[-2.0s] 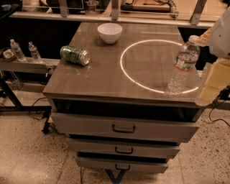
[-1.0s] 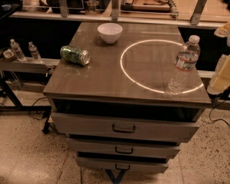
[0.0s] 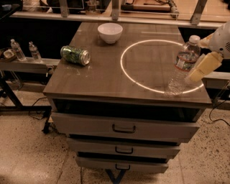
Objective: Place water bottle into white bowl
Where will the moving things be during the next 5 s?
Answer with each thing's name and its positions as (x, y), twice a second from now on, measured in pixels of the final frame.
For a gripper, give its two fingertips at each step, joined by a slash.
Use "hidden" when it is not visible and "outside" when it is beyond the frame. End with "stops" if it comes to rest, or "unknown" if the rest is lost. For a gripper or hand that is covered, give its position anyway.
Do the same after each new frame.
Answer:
clear plastic water bottle: (183, 67) (183, 62) (181, 56) (180, 46) (181, 38) (168, 32) (141, 17) (129, 8) (128, 7) (114, 6) (104, 5)
gripper with yellow fingers: (188, 80)/(197, 44) (179, 69)/(185, 50) (176, 61)/(182, 50) (177, 51)/(183, 40) (178, 44)/(184, 34) (164, 38)/(169, 28) (136, 23)/(141, 15) (123, 11)/(128, 5) (121, 8)/(126, 2) (108, 4)/(113, 0) (98, 3)/(102, 0)

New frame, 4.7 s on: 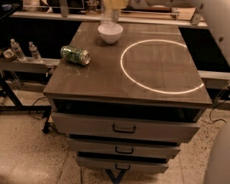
clear plastic water bottle: (110, 5) (101, 5) (101, 6) (105, 8) (109, 10) (113, 12) (116, 15) (120, 19) (124, 22) (127, 25) (129, 28)
gripper with yellow fingers: (103, 4)/(109, 0) (95, 3)/(99, 0) (94, 5)/(99, 1) (98, 8)/(103, 3) (101, 12)/(106, 6) (105, 16)/(109, 10) (107, 19)/(111, 13) (105, 20)/(110, 13) (102, 20)/(108, 10) (102, 19)/(107, 10) (100, 18)/(105, 10)

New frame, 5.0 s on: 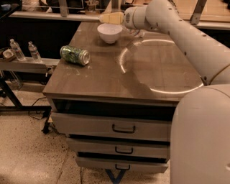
clear plastic water bottle: (129, 28) (132, 36) (140, 42) (153, 48) (167, 50) (173, 50) (171, 50) (167, 50) (165, 49) (163, 43) (156, 29)
gripper with yellow fingers: (100, 18)/(105, 10) (104, 20)/(109, 11) (108, 24)/(114, 15) (115, 28)/(121, 21) (127, 28)/(133, 24) (143, 33)/(149, 29) (151, 40)/(160, 34) (153, 46)/(167, 38) (154, 46)/(166, 39) (154, 41)/(163, 36) (147, 27)/(155, 22)

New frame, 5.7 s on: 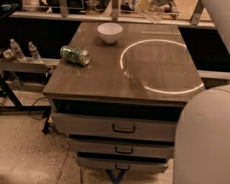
clear plastic water bottle: (147, 9) (133, 10) (126, 15) (119, 21) (115, 26) (116, 28) (115, 28) (114, 26) (113, 24) stops
gripper with yellow fingers: (137, 9)/(145, 3) (126, 13)/(132, 6) (120, 19)/(125, 10) (115, 25)/(118, 16) (111, 30)/(114, 20) (112, 33)/(115, 22) (112, 37)/(114, 20) (113, 38)/(115, 18) (114, 38)/(117, 15) (119, 27)/(123, 8) outside

